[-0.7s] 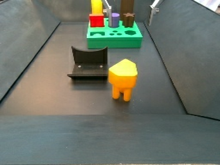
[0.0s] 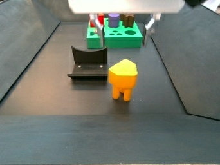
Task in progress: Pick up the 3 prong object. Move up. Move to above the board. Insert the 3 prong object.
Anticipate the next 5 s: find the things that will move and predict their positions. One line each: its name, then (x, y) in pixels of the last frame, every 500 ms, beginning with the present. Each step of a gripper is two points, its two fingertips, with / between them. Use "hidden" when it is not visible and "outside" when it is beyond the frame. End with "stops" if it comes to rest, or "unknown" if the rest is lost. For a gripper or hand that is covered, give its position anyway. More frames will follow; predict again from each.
orange three-prong object: (123, 79) (123, 79) (123, 79) (123, 79) (124, 79) (124, 79) (125, 78) (126, 74) (126, 61) (124, 43) (123, 20)
gripper: (106, 44)/(141, 44) (106, 58)/(142, 59) (107, 69)/(141, 71) (107, 79)/(139, 80) (108, 81)/(139, 81) (115, 80)/(129, 80) (117, 82)/(131, 82) (117, 77)/(131, 77) (116, 65)/(132, 65) (112, 46)/(131, 47) (110, 21)/(131, 23)

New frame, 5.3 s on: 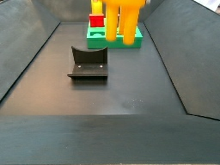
orange three-prong object: (123, 5) (124, 2) hidden hidden hidden hidden hidden (123, 4) (122, 11) (118, 17) (118, 21)
gripper: (109, 0)/(133, 2) outside outside outside outside outside outside outside (117, 10)/(126, 9) (112, 17)/(121, 16) (112, 20)/(120, 19)

